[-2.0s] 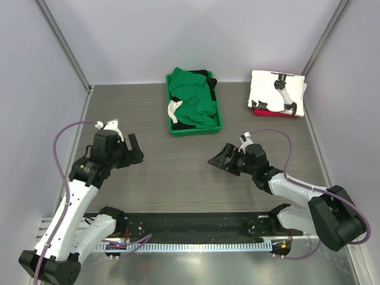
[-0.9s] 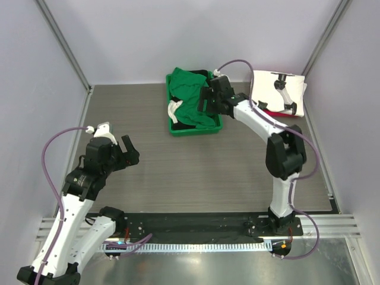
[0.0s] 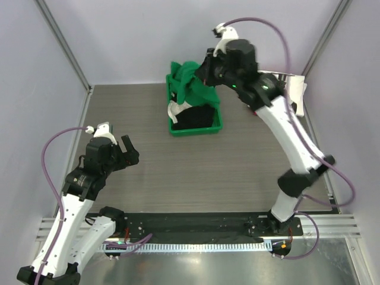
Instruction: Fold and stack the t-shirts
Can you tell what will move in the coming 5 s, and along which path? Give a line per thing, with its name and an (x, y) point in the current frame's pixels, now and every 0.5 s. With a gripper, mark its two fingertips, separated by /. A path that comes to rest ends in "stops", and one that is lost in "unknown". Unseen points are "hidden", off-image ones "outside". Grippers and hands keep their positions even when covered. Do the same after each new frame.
green t-shirt: (193, 85) (193, 187) (191, 195) (191, 195) (191, 195) (191, 195) (191, 196) (195, 205) stops
green plastic bin of clothes: (194, 103) (194, 103) (194, 103) (194, 104) (217, 126) (218, 127) (221, 130) (252, 159) (264, 172) (269, 172) (294, 171)
robot's right gripper: (197, 73)/(198, 72) (209, 106)/(232, 103) (213, 122)/(233, 124) (221, 128)/(225, 128) (241, 152)/(257, 156) (200, 120)/(217, 122) (193, 129)/(196, 129) (225, 160)/(228, 160) (216, 159)/(231, 159) (218, 179)/(231, 181) (249, 176)/(263, 184)

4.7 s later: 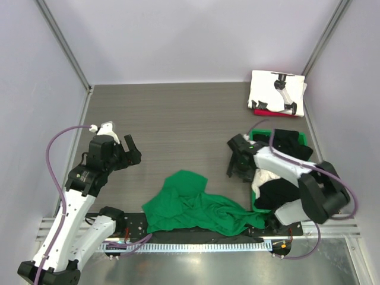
green t-shirt: (196, 207) (196, 207) (196, 207) (196, 207) (196, 207) (195, 205) (190, 199) (185, 192) stops
green plastic bin of clothes: (281, 171) (300, 172) (312, 172) stops
robot's left gripper: (120, 158)/(140, 153) (121, 158)/(140, 153) (121, 159)/(141, 153) (134, 164)/(150, 160) (148, 194)/(160, 190) (163, 194)/(163, 194) (144, 148)/(144, 147) (126, 159)/(142, 150) (121, 161)/(138, 153) stops
robot's right gripper: (231, 177)/(244, 181) (253, 172)/(270, 184) (241, 163)/(261, 173) (196, 196)/(215, 194) (199, 201)/(217, 198) (215, 189)/(221, 188) (203, 138)/(210, 137) (195, 175)/(207, 170) (192, 207)/(199, 203) (201, 206)/(209, 200) (204, 202)/(207, 200)

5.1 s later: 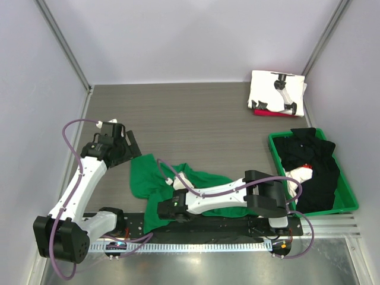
green t-shirt: (185, 192) (185, 192) (185, 191) (186, 190) (189, 188) (191, 186) (184, 152) (172, 140) (168, 153) (182, 171) (183, 173)
robot's left gripper: (122, 161)/(139, 154) (122, 161)/(140, 154) (122, 161)/(140, 154) (119, 162)/(137, 154) (122, 183)/(133, 171) (136, 173)/(136, 172) (114, 115)/(115, 115) (74, 110)/(74, 109) (69, 55)/(70, 55) (126, 99)/(139, 93) (128, 134)/(140, 126)
robot's right gripper: (204, 202)/(207, 200) (203, 201)/(208, 197) (208, 200)/(211, 198) (219, 180)/(219, 180) (242, 154)/(242, 154) (246, 154)/(246, 154) (246, 117)/(247, 117) (278, 117)/(279, 117) (289, 82)/(289, 82) (237, 97)/(256, 96) (223, 126)/(241, 127)

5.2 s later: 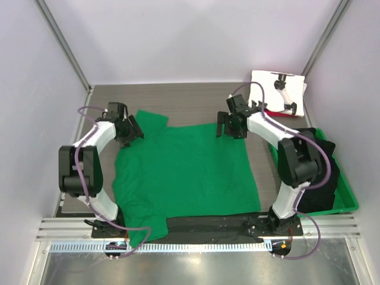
green t-shirt: (183, 173) (181, 163) (180, 136) (180, 135) (180, 135) (180, 135) (180, 135) (180, 135) (180, 135) (180, 135) (182, 130)
robot's left gripper: (131, 145)/(143, 137) (132, 134)/(142, 128) (135, 109)/(147, 102) (115, 119)/(131, 109) (122, 196)/(137, 182) (127, 200)/(135, 191) (132, 193)/(134, 190) (134, 184)/(134, 184) (131, 184)/(132, 184) (131, 181)/(131, 181) (133, 158)/(133, 158)
robot's right gripper: (218, 136)/(234, 138) (215, 126)/(231, 128) (215, 102)/(228, 106) (215, 95)/(233, 99) (229, 155)/(246, 161) (229, 156)/(247, 163) (240, 158)/(258, 167) (245, 169)/(260, 177) (244, 166)/(252, 170) (247, 166)/(247, 166) (250, 150)/(250, 151)

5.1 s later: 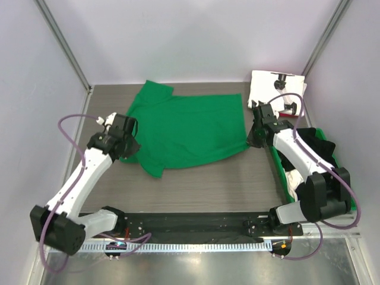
green t-shirt: (183, 129) (182, 120) (182, 119) (182, 119) (182, 119) (183, 120) (183, 122) (184, 124) (184, 137) (183, 143) (183, 146)
robot's left gripper: (135, 150)/(135, 150) (134, 116)/(134, 116) (137, 106)/(144, 104) (115, 139)/(128, 130) (121, 156)/(129, 146) (122, 149)/(128, 140) (122, 128)/(122, 128) (117, 144)/(118, 143) (107, 173)/(117, 155) (109, 117)/(121, 103) (132, 100)/(143, 91)
robot's right gripper: (250, 144)/(250, 144) (248, 126)/(248, 126) (239, 117)/(249, 122) (242, 137)/(253, 142) (239, 141)/(248, 146) (242, 138)/(248, 141) (246, 129)/(246, 129) (253, 142)/(253, 142) (248, 161)/(262, 170) (226, 167)/(237, 172) (225, 163)/(234, 169)

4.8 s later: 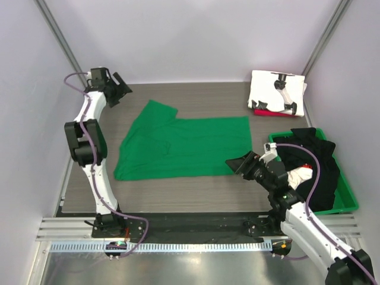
robot's left gripper: (120, 101)/(132, 91) (144, 100)/(154, 93) (154, 101)/(155, 101) (155, 103)/(155, 103) (155, 103)/(155, 103) (155, 103)/(155, 103) (155, 104)/(155, 104) (154, 104)/(155, 104) (154, 104)/(154, 104) (153, 104)/(153, 104) (145, 95)/(145, 95)
robot's right gripper: (226, 161)/(235, 165) (225, 162)/(234, 166) (224, 162)/(233, 167) (226, 139)/(240, 147) (237, 141)/(252, 148) (241, 142)/(256, 150) (244, 120)/(255, 127) (242, 112)/(251, 117) (244, 115)/(249, 117) (245, 117)/(245, 117) (238, 106)/(239, 106)

